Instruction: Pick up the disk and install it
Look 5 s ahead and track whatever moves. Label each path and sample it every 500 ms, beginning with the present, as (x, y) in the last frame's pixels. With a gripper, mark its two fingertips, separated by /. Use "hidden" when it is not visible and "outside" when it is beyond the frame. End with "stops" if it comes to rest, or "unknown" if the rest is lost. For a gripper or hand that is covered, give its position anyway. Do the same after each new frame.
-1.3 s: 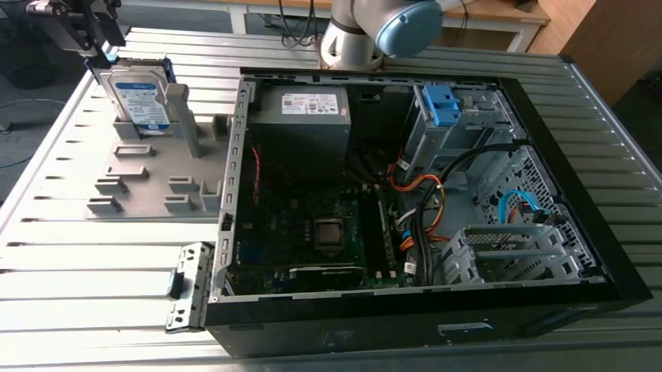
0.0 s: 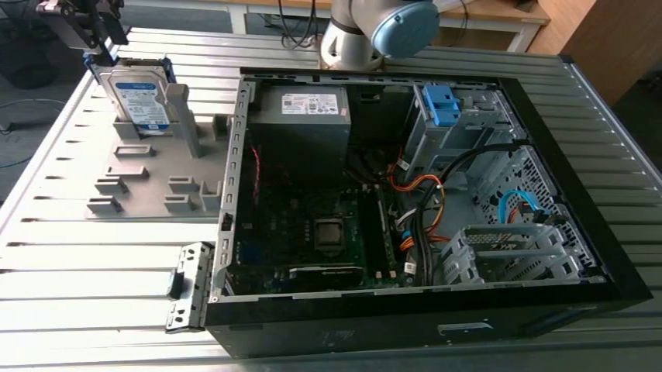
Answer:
gripper: (121, 45)/(108, 65) (121, 47)/(109, 66) (125, 49)/(113, 69) (124, 54)/(114, 73) (126, 58)/(117, 78) (128, 63)/(119, 82) (130, 67)/(122, 87) (131, 69)/(123, 89) (131, 70)/(123, 89) (130, 74)/(125, 86) (130, 75)/(125, 86)

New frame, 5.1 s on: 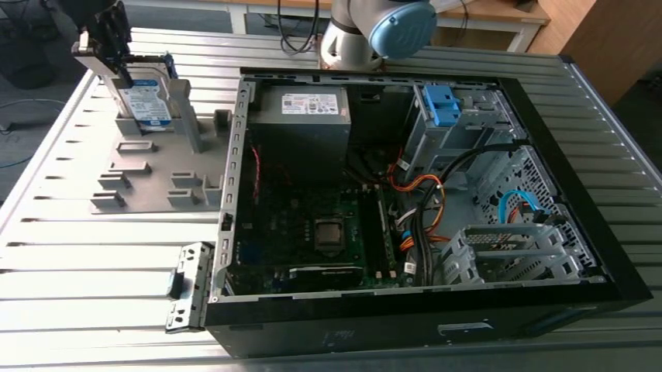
hard disk in blue caddy: (141, 93) (140, 91) (139, 89) (139, 87) (138, 85) (137, 81) (135, 78) (134, 75) (132, 71) (131, 68) (130, 65)
gripper: (130, 75)/(125, 86) (130, 75)/(125, 86) (130, 75)/(125, 86) (128, 72)/(124, 83) (126, 67)/(121, 78) (124, 63)/(119, 73) (123, 59)/(118, 70) (121, 55)/(116, 66) (119, 52)/(114, 63) (118, 48)/(113, 59) (117, 46)/(111, 57)

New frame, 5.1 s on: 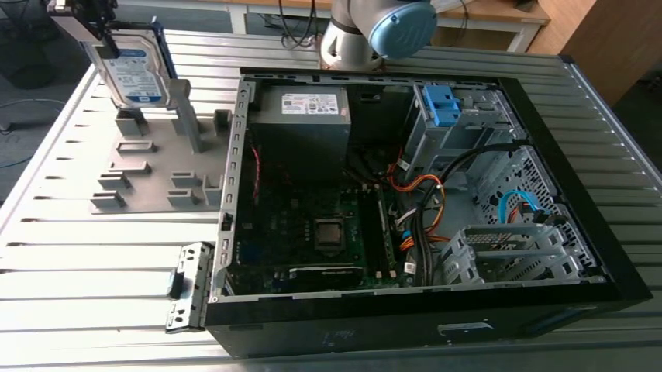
hard disk in blue caddy: (129, 64) (129, 62) (128, 60) (127, 58) (126, 56) (125, 53) (124, 51) (123, 50) (122, 47) (121, 44) (120, 41)
gripper: (116, 45)/(111, 56) (115, 43)/(110, 54) (114, 40)/(109, 51) (113, 38)/(108, 49) (112, 36)/(107, 46) (111, 33)/(105, 44) (110, 31)/(104, 42) (109, 29)/(103, 40) (108, 26)/(102, 37) (107, 23)/(101, 34) (105, 21)/(99, 31)

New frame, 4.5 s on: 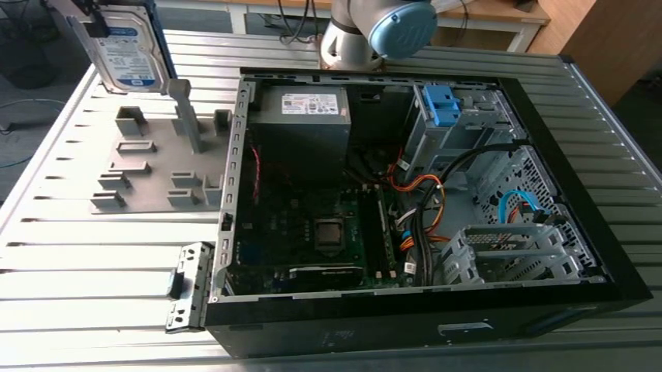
hard disk in blue caddy: (121, 44) (120, 41) (119, 39) (118, 36) (117, 33) (116, 30) (115, 28) (114, 25) (113, 23) stops
gripper: (107, 23)/(101, 34) (105, 21)/(99, 31) (104, 18)/(98, 28) (103, 15)/(96, 26) (101, 12)/(95, 23) (100, 9)/(94, 20) (99, 7)/(92, 17) (97, 4)/(91, 14) (96, 1)/(89, 11) outside/(88, 8) outside/(86, 5)

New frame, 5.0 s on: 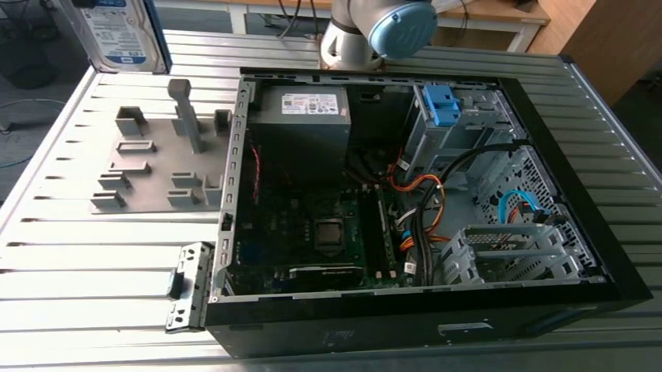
hard disk in blue caddy: (112, 19) (111, 16) (110, 14) (110, 12) (109, 10) (108, 8) (107, 6) (107, 4) stops
gripper: outside/(86, 5) outside/(85, 2) outside outside outside outside outside outside outside outside outside

